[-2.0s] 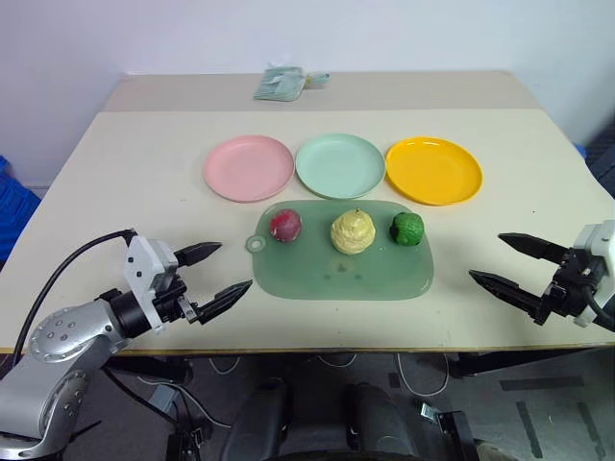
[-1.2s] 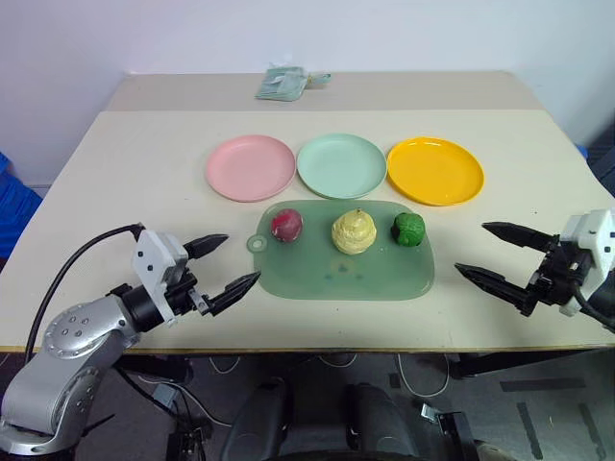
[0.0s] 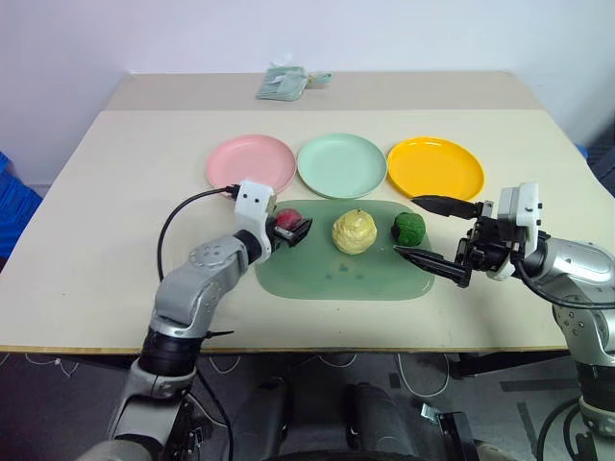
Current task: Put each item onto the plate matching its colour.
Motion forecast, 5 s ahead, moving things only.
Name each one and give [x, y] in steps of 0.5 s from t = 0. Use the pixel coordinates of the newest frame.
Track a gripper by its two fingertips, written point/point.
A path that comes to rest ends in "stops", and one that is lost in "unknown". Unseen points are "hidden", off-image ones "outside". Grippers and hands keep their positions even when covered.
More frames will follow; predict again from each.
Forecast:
dark red round fruit: [286, 225] [286, 225] [235, 147] [233, 159] [239, 179] [231, 181] stops
pale yellow pear: [353, 231] [353, 231] [353, 231] [353, 231] [353, 231] [344, 230] [344, 230] [344, 230] [342, 229] [346, 204] [360, 143]
left gripper: [273, 207]/[312, 219] [274, 211]/[307, 217] [221, 136]/[250, 134] [217, 146]/[247, 144] [213, 155]/[258, 152] [232, 155]/[267, 168] [232, 236]/[249, 281] [234, 264]/[248, 316] [234, 268]/[249, 320] [235, 266]/[252, 318] [237, 262]/[256, 313]
right gripper: [410, 200]/[393, 248] [414, 201]/[394, 248] [411, 174]/[386, 221] [395, 141]/[366, 183] [381, 134]/[350, 173] [368, 161]/[341, 198] [351, 193]/[331, 231] [347, 199]/[328, 234] [345, 204]/[326, 240] [352, 183]/[329, 219] [371, 124]/[341, 155]

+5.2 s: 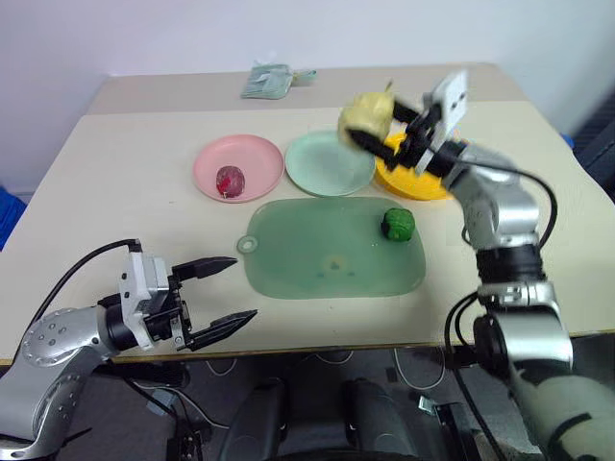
pale yellow pear: [366, 119] [406, 137] [403, 159] stops
bumpy green fruit: [398, 225] [396, 224] [397, 224] [398, 225] [398, 225] [394, 219] [371, 191] [342, 165] [340, 174] [343, 178] [343, 178]
left gripper: [237, 260]/[258, 311] [240, 251]/[265, 299] [243, 251]/[269, 298] [251, 255]/[273, 304] [254, 265]/[271, 316] [246, 257]/[269, 304] [236, 233]/[271, 265] [234, 220]/[277, 241] [235, 215]/[277, 237] [230, 215]/[269, 239] [209, 231]/[247, 258]
right gripper: [379, 101]/[346, 130] [412, 122]/[386, 138] [427, 131]/[399, 148] [437, 148]/[403, 172] [412, 200]/[383, 222] [401, 202]/[376, 220] [376, 177]/[355, 190] [349, 148]/[327, 158] [366, 131]/[335, 144] [418, 139]/[379, 160] [482, 221]/[444, 245]

